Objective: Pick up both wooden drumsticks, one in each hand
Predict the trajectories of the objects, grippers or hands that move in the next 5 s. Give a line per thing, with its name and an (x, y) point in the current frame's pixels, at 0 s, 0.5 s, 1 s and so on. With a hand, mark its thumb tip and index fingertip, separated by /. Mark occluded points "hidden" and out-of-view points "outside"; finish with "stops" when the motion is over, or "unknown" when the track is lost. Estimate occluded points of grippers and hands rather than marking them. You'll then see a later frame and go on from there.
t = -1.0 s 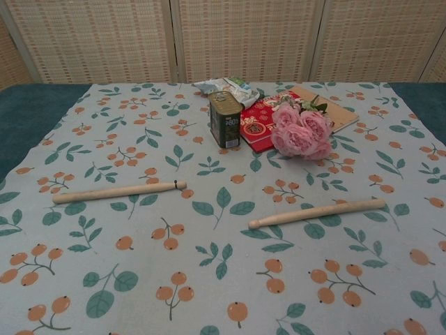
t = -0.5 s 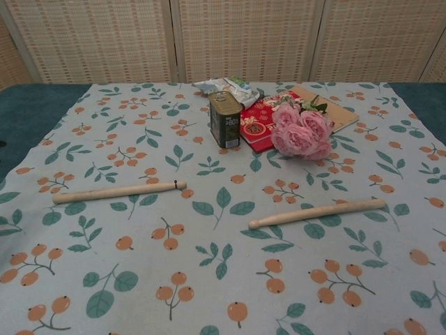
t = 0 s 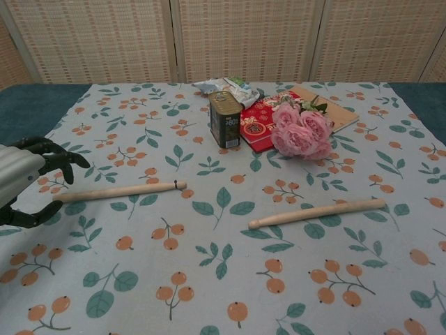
wooden drumstick with black ring: (120, 192) (120, 192) (119, 192) (115, 191) (116, 177) (103, 174) (95, 169) (97, 170) (97, 171) (97, 165) (104, 141)
plain wooden drumstick: (318, 212) (318, 212) (318, 212) (318, 212) (318, 212) (318, 212) (318, 212) (316, 213) (317, 214) (315, 212) (294, 183)
left robot hand: (61, 202)/(70, 183) (77, 205)/(93, 183) (85, 205)/(98, 189) (85, 202)/(92, 191) (88, 191)/(95, 179) (70, 189)/(78, 177) (63, 184)/(71, 171) (65, 185)/(73, 172) (65, 185)/(73, 172) (65, 181)/(72, 168) (71, 162)/(78, 148)
right robot hand: outside outside outside outside outside (393, 222)/(358, 183) (350, 223)/(330, 198) (346, 221)/(335, 204) (343, 221)/(339, 208) (342, 221)/(340, 209) (323, 200)/(321, 184)

